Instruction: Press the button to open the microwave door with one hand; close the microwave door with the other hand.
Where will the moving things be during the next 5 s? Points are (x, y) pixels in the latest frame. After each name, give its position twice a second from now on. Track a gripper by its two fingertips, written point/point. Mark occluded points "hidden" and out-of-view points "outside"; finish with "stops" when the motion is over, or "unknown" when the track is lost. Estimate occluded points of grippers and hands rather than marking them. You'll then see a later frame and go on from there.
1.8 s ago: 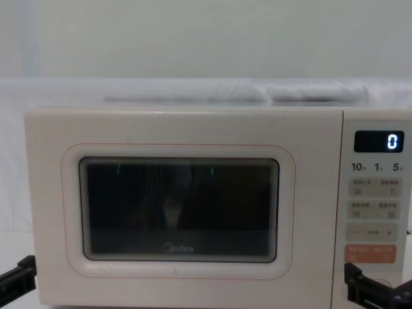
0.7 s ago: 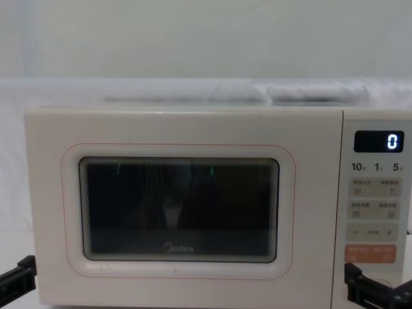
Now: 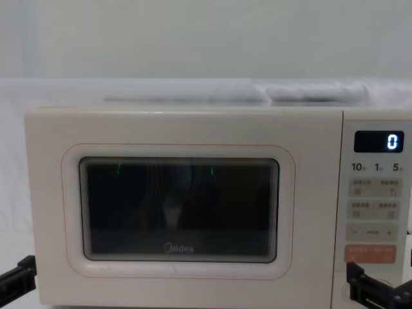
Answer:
right gripper: (350, 271)/(411, 257) (366, 269)/(400, 260) (378, 267)/(392, 263) (383, 267)/(389, 265) (380, 267)/(386, 265) (372, 267)/(379, 265) (364, 267)/(371, 265) (352, 282)/(359, 280) (351, 293)/(358, 291) (354, 293)/(361, 292) (358, 292)/(364, 291)

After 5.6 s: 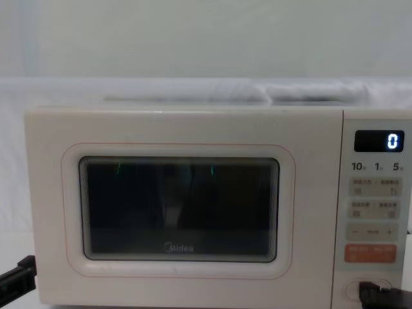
cream microwave door with window: (185, 209) (185, 209) (185, 209) (187, 207) (187, 209) (151, 234) (16, 245) (40, 245) (45, 245) stops
right gripper: (362, 291)/(368, 290) (360, 294)/(366, 292) (359, 292)/(366, 291) (366, 287)/(373, 286) (363, 288)/(370, 287) (360, 289)/(367, 288) (372, 294)/(379, 293) (383, 293)/(389, 292) outside outside outside

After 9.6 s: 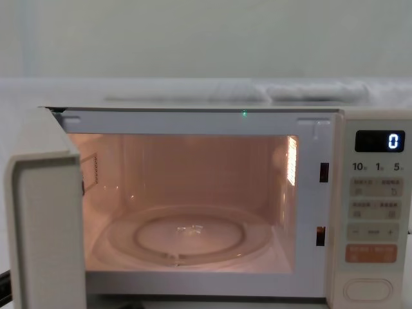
cream microwave door with window: (45, 245) (45, 245) (45, 245) (45, 245) (45, 245) (52, 244) (69, 244) (87, 243) (133, 235) (179, 227) (184, 220)
left gripper: (28, 261)/(33, 263) (20, 250)/(25, 252) outside outside outside outside outside (46, 178)/(51, 180) (131, 170)/(136, 173) (216, 163)/(221, 166) (258, 143)/(264, 146)

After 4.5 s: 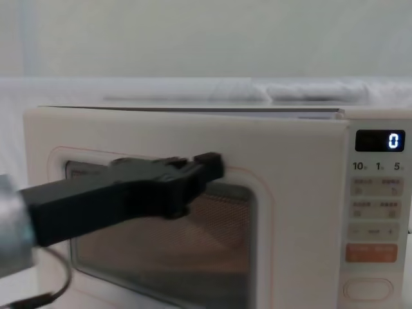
cream microwave door with window: (179, 227) (184, 220) (189, 214) (189, 211) (188, 209) stops
left gripper: (216, 163)/(221, 166) (258, 143)/(264, 146) (300, 124)/(306, 126) (308, 126)/(314, 129) (309, 131)/(315, 134) (297, 133)/(304, 135) (294, 134)/(301, 136) (299, 129)/(306, 131) (306, 144)/(314, 145) (210, 187)/(220, 189) (72, 225)/(80, 228)

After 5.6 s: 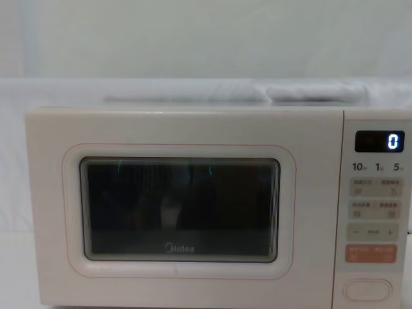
left gripper: outside outside outside outside (3, 292)/(7, 295) (18, 293)/(23, 295) (23, 293)/(28, 295) stops

